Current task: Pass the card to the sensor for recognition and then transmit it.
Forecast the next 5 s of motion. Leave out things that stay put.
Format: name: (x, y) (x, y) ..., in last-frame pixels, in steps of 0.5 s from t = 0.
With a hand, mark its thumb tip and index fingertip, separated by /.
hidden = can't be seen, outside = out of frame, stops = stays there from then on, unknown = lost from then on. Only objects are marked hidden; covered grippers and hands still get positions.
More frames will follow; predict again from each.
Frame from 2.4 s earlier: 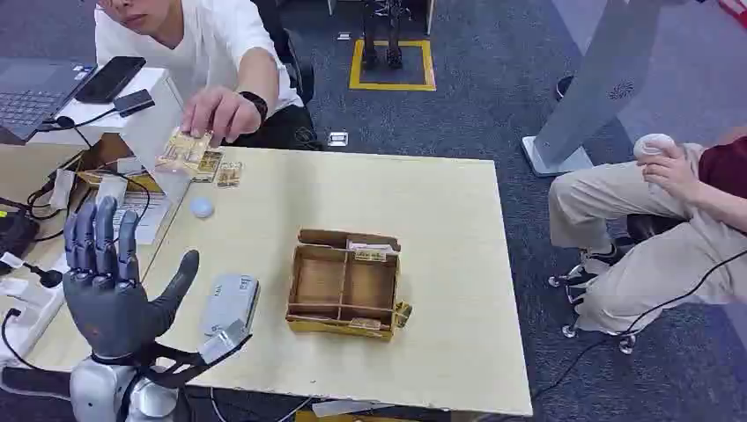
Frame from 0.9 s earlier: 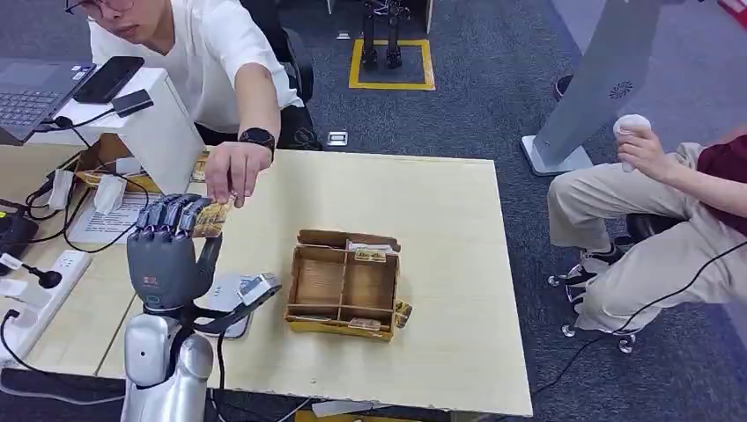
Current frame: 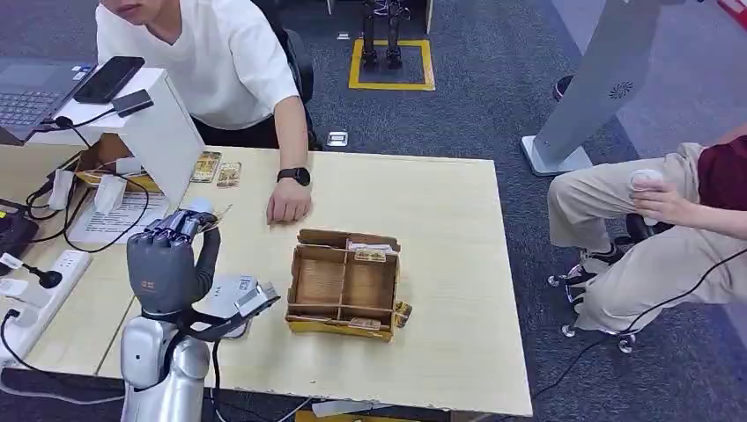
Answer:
yellow printed card: (210, 220) (171, 240) (168, 257) (181, 282) (200, 299) (215, 309) (218, 308) (209, 287) (206, 242) (213, 198) (225, 179)
gray card reader: (230, 305) (230, 305) (227, 303) (214, 298) stops
white handheld controller: (648, 190) (644, 219) (640, 237) (635, 246) (631, 247) (629, 242) (640, 207) (661, 147) (635, 118) (610, 110) (598, 119)
five-fingered robot hand: (212, 227)/(209, 216) (175, 243)/(172, 234) (177, 261)/(172, 253) (189, 288)/(184, 280) (206, 306)/(201, 297) (220, 317)/(216, 307) (223, 316)/(217, 306) (211, 292)/(202, 284) (206, 246)/(191, 240) (208, 204)/(192, 195) (216, 187)/(204, 180)
human hand on the left: (270, 219)/(278, 222) (262, 224)/(269, 236) (233, 254)/(236, 273) (223, 257)/(217, 275) (222, 258)/(216, 277) (224, 257)/(223, 273) (234, 239)/(244, 247) (243, 208)/(250, 215) (242, 193)/(247, 208) (242, 177)/(248, 201) (243, 177)/(250, 195)
human hand on the right: (645, 183)/(631, 195) (648, 216)/(632, 228) (642, 235)/(631, 246) (637, 243)/(627, 254) (633, 244)/(622, 255) (631, 239)/(620, 251) (646, 203)/(628, 214) (675, 138)/(645, 152) (651, 108)/(618, 121) (625, 101)/(594, 113) (612, 110)/(580, 123)

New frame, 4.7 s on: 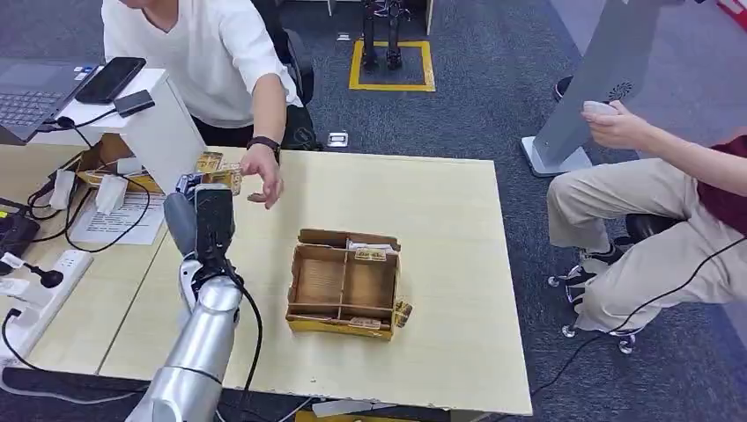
yellow printed card: (219, 181) (229, 178) (232, 177) (230, 175) (235, 168) stops
white handheld controller: (601, 112) (596, 124) (675, 111) hidden hidden hidden hidden hidden (739, 146) (733, 147) (702, 154)
five-fingered robot hand: (210, 188)/(196, 177) (221, 187)/(209, 182) (259, 212)/(203, 174) (271, 215)/(202, 170) (293, 247)/(232, 176) (306, 293)/(266, 208) (334, 352)/(311, 240) (359, 378)/(350, 279) (370, 378)/(378, 296) (364, 357)/(390, 293) (356, 347)/(385, 288)
human hand on the left: (242, 170)/(250, 198) (244, 182)/(251, 192) (230, 164)/(236, 170) (219, 176)/(222, 190) (229, 170)/(237, 185) (258, 192)/(270, 211) (260, 198)/(271, 215) stops
human hand on the right: (615, 104)/(585, 117) (610, 114)/(577, 127) (693, 104)/(652, 110) (741, 82)/(726, 114) outside outside outside (743, 126)/(731, 142) (742, 118)/(730, 129) (733, 118)/(715, 128) (699, 135)/(680, 143)

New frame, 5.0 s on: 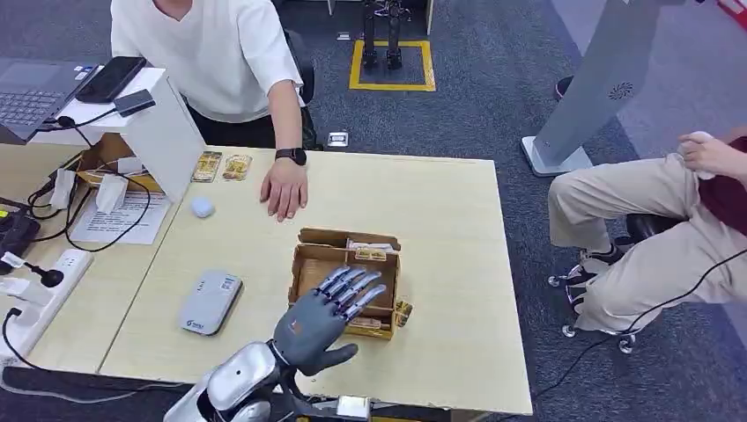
white handheld controller: (702, 154) (682, 150) (681, 149) (677, 149) (670, 150) (666, 150) (664, 153) (668, 152) (672, 152) (670, 155) (671, 158)
five-fingered robot hand: (356, 347)/(385, 288) (348, 345)/(370, 286) (344, 336)/(363, 274) (342, 331)/(358, 269) (340, 329)/(355, 268) (338, 310)/(343, 288) (337, 310)/(341, 294) (333, 308)/(338, 273) (328, 306)/(334, 252) (321, 302)/(324, 241) (318, 303)/(323, 242)
human hand on the left: (261, 199)/(271, 215) (261, 199)/(271, 215) (261, 199)/(271, 215) (260, 205)/(270, 223) (258, 215)/(270, 237) (263, 239)/(285, 262) (266, 241)/(288, 262) (270, 243)/(291, 258) (274, 244)/(294, 253) (274, 243)/(294, 252) (268, 254)/(289, 264)
human hand on the right: (699, 135)/(680, 143) (680, 140)/(663, 150) (680, 139)/(663, 149) (677, 140)/(659, 150) (670, 143)/(654, 153) (666, 145)/(650, 153) (664, 146)/(648, 155) (668, 145)/(651, 156) (673, 145)/(655, 156) (670, 148)/(654, 159) (671, 151)/(655, 163)

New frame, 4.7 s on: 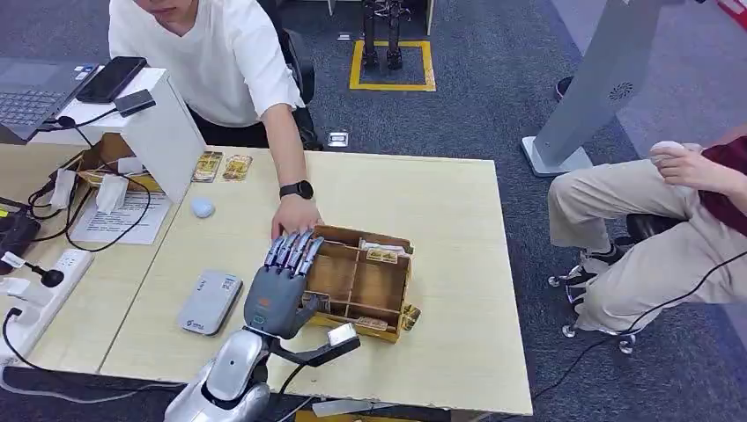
white handheld controller: (670, 156) (671, 160) (675, 166) (687, 176) (698, 184) (698, 186) (697, 184) stops
five-fingered robot hand: (317, 300)/(321, 239) (318, 305)/(325, 245) (318, 307)/(327, 248) (316, 306)/(327, 249) (313, 308)/(325, 252) (307, 312)/(321, 258) (305, 316)/(318, 270) (302, 321)/(315, 282) (300, 329)/(317, 280) (300, 331)/(319, 274) (301, 329)/(319, 272)
human hand on the left: (274, 242)/(294, 252) (264, 262)/(286, 272) (262, 259)/(280, 270) (281, 236)/(291, 245) (301, 237)/(312, 238) (295, 243)/(306, 246) (278, 256)/(290, 263) (260, 270)/(274, 280) (255, 273)/(269, 283) (254, 277)/(275, 288) (261, 256)/(277, 267)
human hand on the right: (670, 149)/(654, 161) (672, 153)/(657, 165) (674, 158)/(658, 169) (680, 163)/(664, 173) (689, 167)/(673, 178) (688, 168)/(673, 180) (688, 165)/(672, 177) stops

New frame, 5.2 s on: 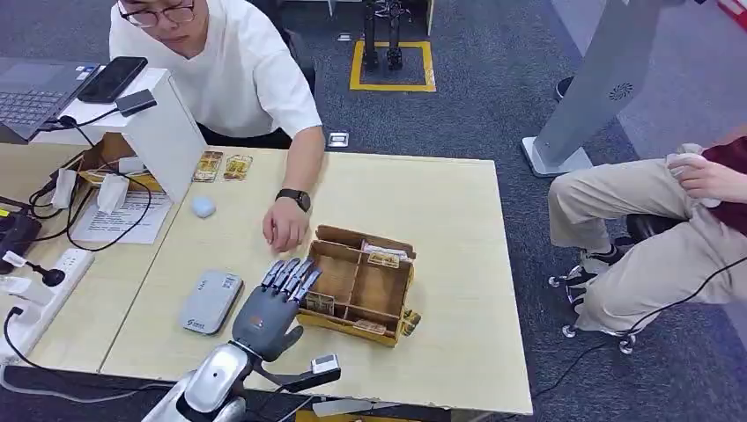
divided cardboard box: (355, 286) (356, 284) (358, 283) (358, 282) (358, 282) (358, 282) (356, 283) (352, 284) (340, 288) (345, 293) (353, 296)
brownish printed card: (315, 303) (315, 301) (315, 300) (315, 299) (315, 302) (315, 303) (315, 304) (313, 307) (302, 312) (305, 315) (310, 317)
white handheld controller: (696, 180) (696, 180) (696, 180) (695, 180) (693, 181) (694, 181) (696, 180) (696, 180) (694, 178) (689, 174) (677, 167)
human hand on the left: (267, 239)/(277, 251) (263, 254)/(279, 261) (259, 269)/(282, 272) (257, 280)/(285, 281) (257, 284)/(288, 286) (272, 254)/(285, 263) (303, 235)/(317, 240) (315, 232)/(330, 228) (299, 235)/(349, 225) (313, 242)/(351, 234) (323, 245)/(361, 239)

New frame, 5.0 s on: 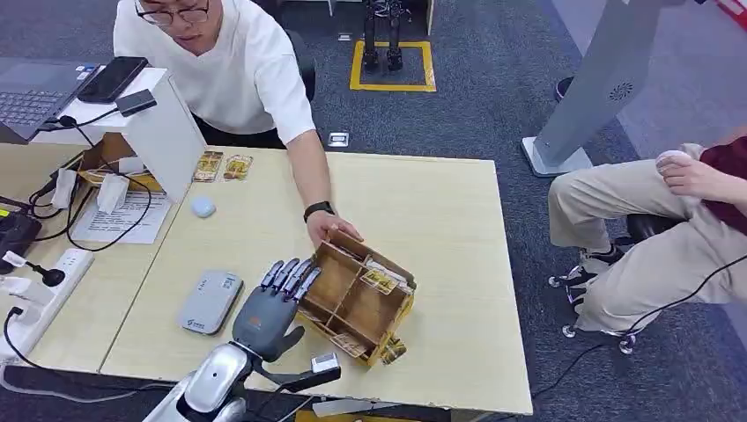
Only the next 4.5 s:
brownish printed card: (310, 317) (305, 307) (305, 313) (306, 317) (301, 313) (296, 301) (288, 288) (270, 261) (268, 236) (289, 226)
white handheld controller: (677, 167) (677, 168) (677, 169) (677, 170) (687, 157) (691, 150) (684, 142) (668, 143) (657, 146) (666, 145)
five-fingered robot hand: (302, 329)/(319, 269) (301, 305)/(306, 291) (300, 308)/(306, 294) (299, 309)/(306, 296) (291, 302)/(296, 289) (280, 288)/(284, 276) (266, 275)/(270, 265) (242, 251)/(245, 241) (234, 235)/(231, 220) (249, 235)/(235, 212)
human hand on the left: (323, 245)/(361, 239) (320, 247)/(349, 238) (318, 249)/(353, 245) (317, 251)/(357, 251) (315, 251)/(358, 249) (292, 252)/(324, 255) (268, 255)/(283, 271) (271, 252)/(290, 277) (271, 235)/(277, 258) (290, 221)/(280, 235)
human hand on the right: (675, 159)/(659, 169) (676, 161)/(659, 171) (674, 162)/(659, 172) (673, 163)/(658, 173) (687, 150)/(670, 162) (693, 144)/(673, 155) (688, 139)/(666, 145) (676, 138)/(650, 145) (671, 137)/(641, 150) (681, 135)/(650, 148)

